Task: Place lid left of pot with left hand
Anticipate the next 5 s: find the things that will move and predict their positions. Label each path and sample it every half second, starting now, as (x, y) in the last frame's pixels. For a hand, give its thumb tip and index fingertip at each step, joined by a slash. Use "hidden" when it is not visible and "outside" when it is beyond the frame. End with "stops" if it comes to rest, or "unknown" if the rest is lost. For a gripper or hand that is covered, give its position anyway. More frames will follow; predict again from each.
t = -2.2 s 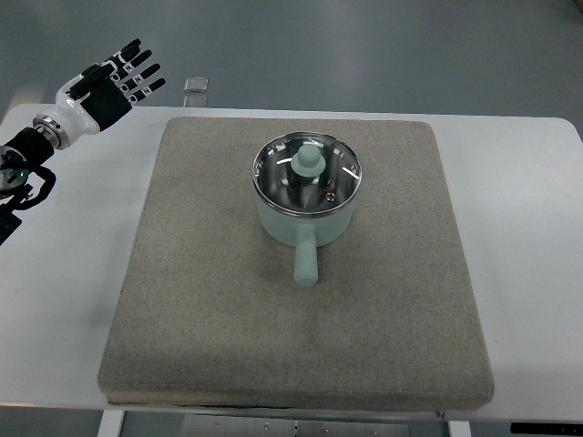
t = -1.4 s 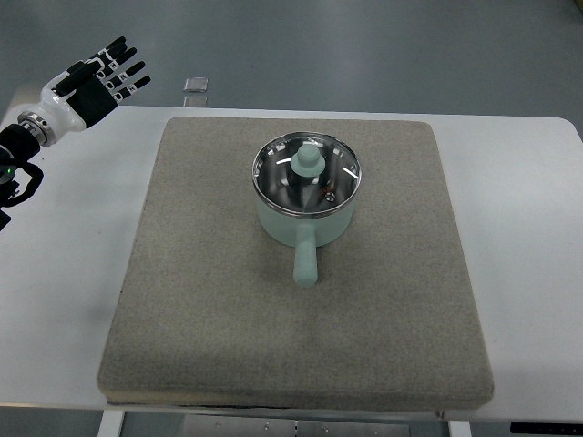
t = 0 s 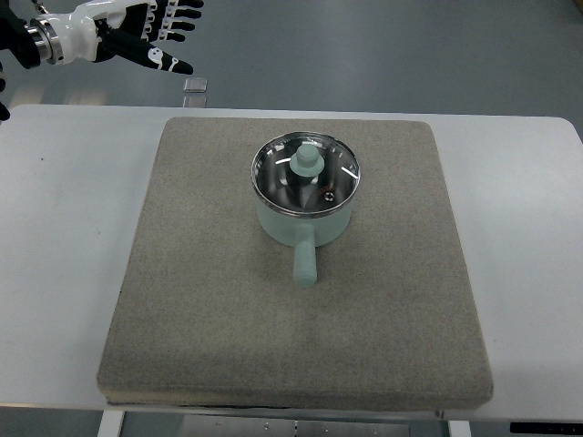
glass lid with mint green knob: (307, 173) (307, 173) (307, 173) (307, 173) (307, 173) (307, 173) (307, 173) (307, 173) (307, 173) (305, 172) (302, 161)
black and white robot hand: (190, 70)/(201, 3) (229, 108)/(270, 51) (268, 146)/(338, 99) (276, 153)/(351, 112) (277, 155)/(349, 118) (280, 167)/(350, 132) (283, 172)/(345, 143) (288, 172)/(335, 153) (292, 171)/(328, 157) (295, 166)/(321, 157) (294, 151)/(317, 144)

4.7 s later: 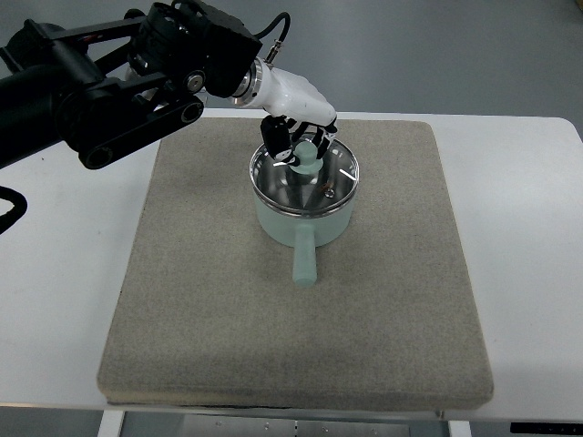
glass lid with mint green knob: (304, 171) (300, 153) (265, 121) (189, 126) (175, 178) (183, 178) (190, 180) stops
black and white robot hand: (297, 163)/(319, 157) (292, 142)/(315, 135) (255, 111)/(279, 101) (181, 118)/(201, 106) (168, 170)/(186, 160) (174, 171)/(193, 160) (177, 177)/(210, 145) (190, 149)/(215, 86) (168, 78)/(165, 24) (94, 38)/(109, 0) (68, 46)/(101, 12)

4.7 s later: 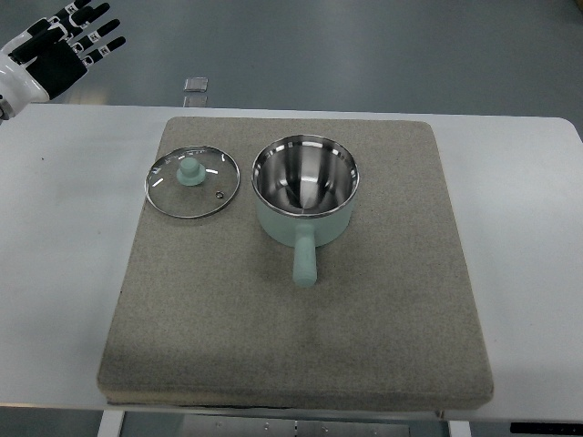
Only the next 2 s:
black and white robot hand: (60, 33)/(92, 0) (73, 54)/(107, 20) (86, 75)/(123, 41) (96, 80)/(132, 46) (104, 84)/(139, 50)

